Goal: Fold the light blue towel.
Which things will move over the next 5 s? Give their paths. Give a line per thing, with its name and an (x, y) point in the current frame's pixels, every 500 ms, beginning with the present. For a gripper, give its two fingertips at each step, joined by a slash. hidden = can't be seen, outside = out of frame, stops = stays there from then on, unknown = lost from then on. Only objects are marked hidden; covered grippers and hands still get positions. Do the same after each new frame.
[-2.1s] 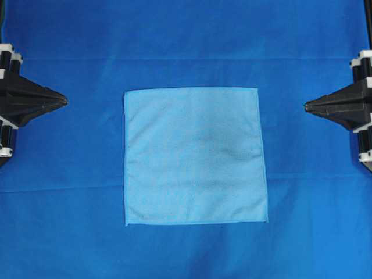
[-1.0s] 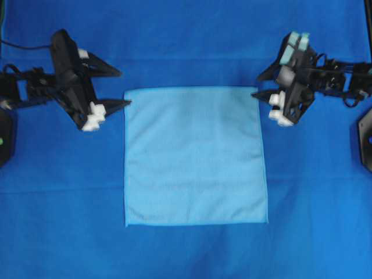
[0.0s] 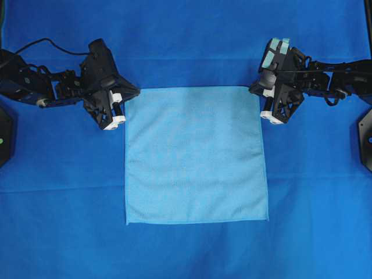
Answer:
light blue towel: (195, 155) (195, 154) (196, 161) (197, 172) (197, 184) (198, 188) stops
robot's left gripper: (136, 96)/(136, 98) (133, 91)/(133, 94) (134, 97)/(134, 100) (132, 144)/(132, 147) (139, 195)/(138, 198) (135, 212)/(134, 215) (135, 208)/(133, 219) (135, 185)/(129, 219) (141, 148)/(138, 181) (136, 146)/(135, 176) (135, 153)/(135, 172)
robot's right gripper: (249, 93)/(252, 84) (250, 88)/(253, 78) (254, 95)/(257, 85) (260, 138)/(262, 128) (267, 191)/(268, 180) (263, 214)/(263, 203) (262, 222)/(263, 197) (260, 214)/(261, 182) (256, 156)/(263, 127) (251, 167)/(257, 139) (251, 169)/(258, 141)

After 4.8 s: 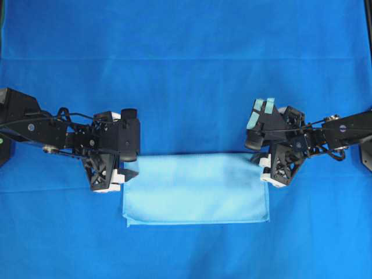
light blue towel: (196, 189) (196, 189) (195, 191) (198, 167) (203, 148) (211, 139) (219, 131) (233, 132) (246, 134) (262, 136) (224, 135)
robot's left gripper: (136, 147)/(135, 175) (134, 166)/(134, 168) (133, 166)/(132, 168) (134, 153)/(133, 157) (133, 149)/(133, 153) (163, 176)/(162, 180) (198, 188)/(197, 191) (198, 188)/(197, 191) (252, 193)/(252, 197) (263, 195)/(262, 198) (205, 194)/(205, 197)
robot's right gripper: (250, 169)/(257, 141) (254, 162)/(256, 152) (257, 159)/(259, 149) (275, 146)/(277, 134) (279, 141)/(282, 129) (265, 89)/(271, 78) (224, 49)/(229, 38) (208, 44)/(214, 33) (246, 50)/(251, 39) (252, 57)/(257, 46) (203, 64)/(207, 53)

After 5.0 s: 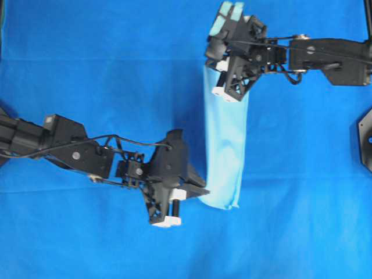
light blue towel: (224, 135) (218, 137) (216, 137) (207, 137) (205, 137) (205, 137) (205, 137) (205, 137) (205, 137) (204, 135) (205, 132)
robot's left gripper: (207, 194)/(207, 197) (197, 196)/(196, 199) (197, 186)/(193, 221) (183, 182)/(178, 221) (159, 139)/(153, 181) (122, 104)/(120, 144) (122, 103)/(120, 144) (156, 76)/(162, 113) (179, 63)/(189, 92) (174, 56)/(186, 82) (182, 74)/(183, 78)
robot's right gripper: (204, 63)/(208, 53) (198, 65)/(201, 55) (193, 75)/(202, 45) (197, 89)/(205, 57) (240, 108)/(246, 73) (264, 123)/(266, 87) (264, 122)/(266, 86) (245, 92)/(254, 61) (232, 85)/(242, 58) (228, 85)/(238, 60) (231, 79)/(234, 69)

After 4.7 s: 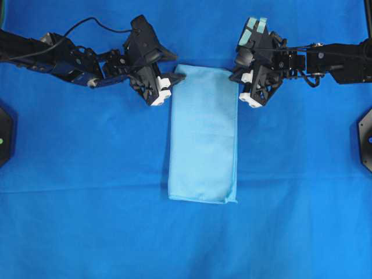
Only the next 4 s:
light blue towel: (204, 134) (205, 131) (207, 128) (206, 137) (205, 148) (204, 159) stops
robot's left gripper: (177, 61)/(184, 77) (181, 74)/(183, 78) (184, 66)/(185, 70) (180, 114)/(180, 118) (176, 166)/(175, 170) (174, 174)/(173, 182) (176, 166)/(171, 190) (163, 157)/(157, 184) (110, 135)/(104, 165)
robot's right gripper: (230, 80)/(235, 67) (231, 78)/(234, 68) (236, 66)/(240, 55) (244, 114)/(247, 102) (244, 155)/(247, 143) (237, 173)/(239, 162) (232, 188)/(237, 156) (247, 166)/(254, 131) (280, 144)/(285, 106)

